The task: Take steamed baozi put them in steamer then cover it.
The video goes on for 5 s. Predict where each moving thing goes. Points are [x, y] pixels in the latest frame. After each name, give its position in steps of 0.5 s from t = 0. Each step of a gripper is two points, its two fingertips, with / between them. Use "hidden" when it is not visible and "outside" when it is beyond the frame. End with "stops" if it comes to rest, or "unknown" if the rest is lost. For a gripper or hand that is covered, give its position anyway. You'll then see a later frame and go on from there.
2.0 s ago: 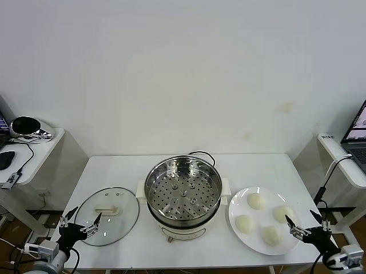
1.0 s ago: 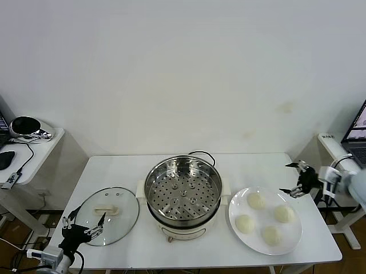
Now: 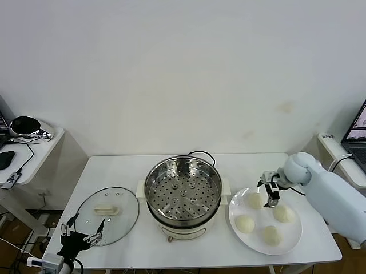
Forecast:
white baozi: [256, 200] [256, 200] [256, 200] [256, 189] [256, 176] [229, 160] [191, 146] [185, 157] [180, 167] [179, 171] [180, 173]
robot's left gripper: [78, 201]/[103, 208] [81, 204]/[106, 211] [84, 205]/[108, 212] [87, 205]/[112, 212] [92, 202]/[116, 209] [87, 198]/[112, 205] [83, 201]/[108, 206] stops
robot's right gripper: [256, 179]/[262, 199] [254, 182]/[260, 201] [255, 184]/[259, 200] [259, 181]/[263, 195] [256, 158]/[259, 172] [216, 130]/[221, 143] [180, 135]/[192, 145] [175, 150]/[190, 154] [169, 160]/[184, 163] [170, 164]/[185, 166] [167, 156]/[187, 162]

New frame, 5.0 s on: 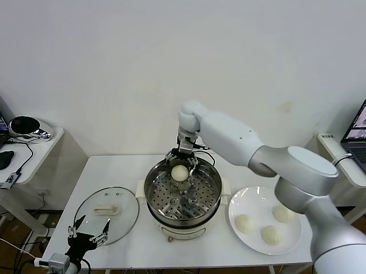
white baozi: [245, 224] [245, 224] [245, 224] [245, 224] [245, 224] [245, 224] [245, 223] [245, 223] [252, 213] [241, 176] [200, 166]
robot's left gripper: [83, 203]/[108, 208] [86, 200]/[110, 206] [92, 203]/[116, 210] [93, 208]/[116, 215] [92, 212]/[116, 220] [91, 214]/[115, 221] [92, 215]/[116, 222] [94, 215]/[117, 222] [98, 211]/[121, 218] [92, 205]/[116, 212] [84, 200]/[109, 206]
robot's right gripper: [167, 157]/[187, 163] [194, 137]/[210, 154] [237, 150]/[245, 172] [248, 178]/[254, 200] [246, 194]/[251, 216] [242, 203]/[247, 225] [243, 205]/[248, 227] [245, 210]/[248, 223] [254, 197]/[256, 209] [238, 156]/[240, 168] [193, 154]/[195, 166]

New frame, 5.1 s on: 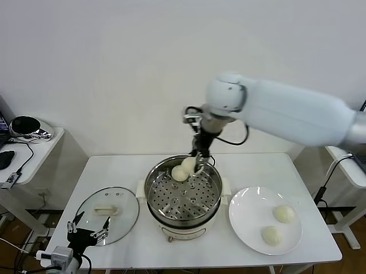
white baozi: [190, 165] [179, 176] [167, 187] [163, 192] stops
robot's left gripper: [82, 199]/[108, 205] [82, 197]/[107, 202] [84, 197]/[109, 202] [85, 198]/[110, 202] [87, 198]/[112, 202] [90, 200]/[115, 204] [93, 203]/[118, 208] [94, 206]/[119, 210] [94, 208]/[118, 213] [95, 210]/[119, 214] [96, 211]/[120, 215]
robot's right gripper: [186, 157]/[189, 169] [166, 172]/[167, 183] [161, 179]/[163, 190] [163, 179]/[165, 193] [174, 167]/[178, 187] [218, 159]/[223, 181] [264, 183]/[270, 207] [272, 205]/[280, 229] [270, 213]/[278, 237] [269, 216]/[277, 239] [271, 219]/[276, 236]

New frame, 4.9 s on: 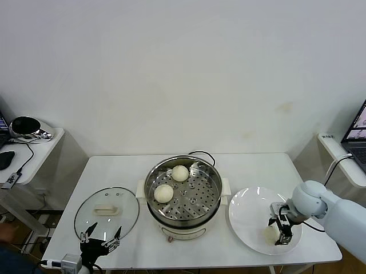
white baozi: [272, 235] [274, 231] [268, 206] [229, 172] [198, 168] [186, 182] [182, 200] [181, 208] stops
robot's left gripper: [95, 211]/[119, 215] [96, 212]/[120, 216] [95, 208]/[119, 212] [92, 207]/[117, 210] [89, 202]/[115, 205] [89, 198]/[115, 201] [88, 198]/[114, 200] [88, 197]/[115, 200] [89, 197]/[116, 200] [93, 195]/[119, 199] [97, 199]/[123, 203]
robot's right gripper: [270, 219]/[276, 237] [273, 217]/[277, 231] [263, 187]/[266, 200] [216, 150]/[224, 162] [183, 161]/[197, 167] [177, 178]/[191, 177] [173, 198]/[188, 195] [172, 205]/[186, 201] [165, 190]/[190, 189] [203, 149]/[222, 167] [258, 156]/[265, 178]

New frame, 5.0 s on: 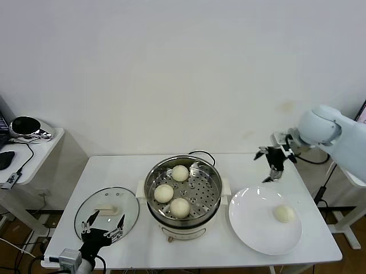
white baozi: [284, 214] [284, 214] [284, 214] [284, 214] [284, 213] [283, 212] [272, 203] [242, 186] [212, 170] [200, 175] [199, 183]
robot's left gripper: [97, 199]/[123, 203] [97, 204]/[122, 208] [97, 205]/[122, 209] [97, 207]/[122, 211] [97, 207]/[122, 211] [98, 207]/[122, 211] [99, 205]/[123, 209] [95, 199]/[120, 203] [91, 195]/[117, 199] [92, 192]/[118, 196] [94, 192]/[119, 196]
robot's right gripper: [258, 156]/[265, 178] [277, 179]/[282, 200] [285, 192]/[291, 213] [285, 194]/[291, 215] [282, 195]/[288, 216] [283, 197]/[287, 210] [283, 194]/[285, 203] [249, 165]/[252, 174] [208, 154]/[210, 163] [195, 165]/[197, 174] [198, 172]/[200, 180]

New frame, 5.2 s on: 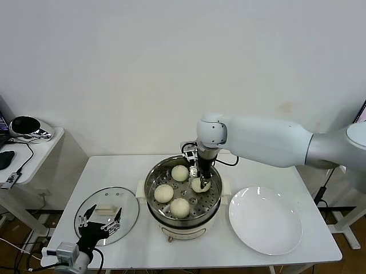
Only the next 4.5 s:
robot's left gripper: [94, 192]/[120, 196] [94, 193]/[120, 197] [91, 194]/[116, 196] [91, 189]/[117, 189] [87, 181]/[113, 184] [86, 181]/[110, 191] [89, 186]/[101, 200] [95, 189]/[102, 204] [94, 186]/[100, 200] [95, 182]/[100, 196]
robot's right gripper: [199, 173]/[202, 182] [199, 164]/[203, 184] [210, 140]/[209, 162] [246, 117]/[235, 137] [274, 128]/[254, 138] [291, 171]/[270, 172] [298, 183]/[276, 182] [300, 182]/[278, 181] [304, 183]/[281, 181] [303, 185]/[281, 183]

